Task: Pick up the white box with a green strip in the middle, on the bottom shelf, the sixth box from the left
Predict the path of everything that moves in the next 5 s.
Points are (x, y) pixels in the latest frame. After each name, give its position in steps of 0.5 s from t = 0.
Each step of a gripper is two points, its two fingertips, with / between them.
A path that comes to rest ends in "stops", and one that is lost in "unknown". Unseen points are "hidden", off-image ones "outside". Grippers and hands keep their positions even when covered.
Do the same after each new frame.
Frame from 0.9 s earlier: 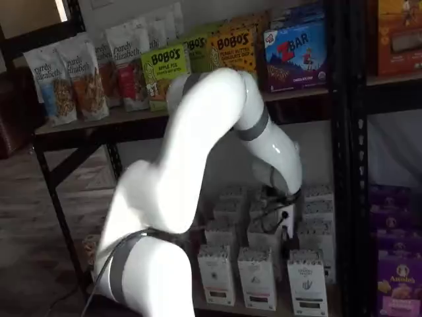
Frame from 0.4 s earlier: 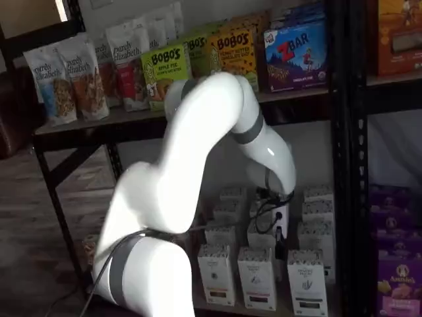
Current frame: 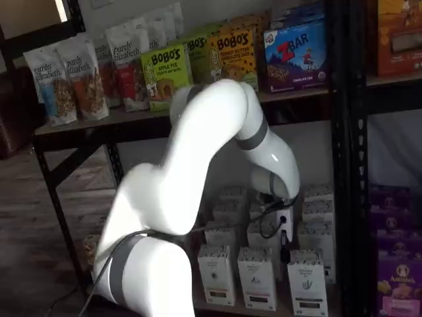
white box with green strip: (307, 283) (307, 283) (307, 283) (307, 283) (307, 283) (307, 283) (307, 283) (307, 283) (305, 285) (294, 288) (276, 284)
gripper: (286, 259)/(287, 238) (289, 262)/(290, 243) (292, 266)/(293, 247) (294, 270)/(295, 250) (297, 275)/(298, 254) (298, 275)/(298, 257) (298, 274)/(298, 258) (297, 273)/(297, 260) (295, 275)/(295, 261) (283, 277)/(284, 263) (258, 276)/(260, 262)

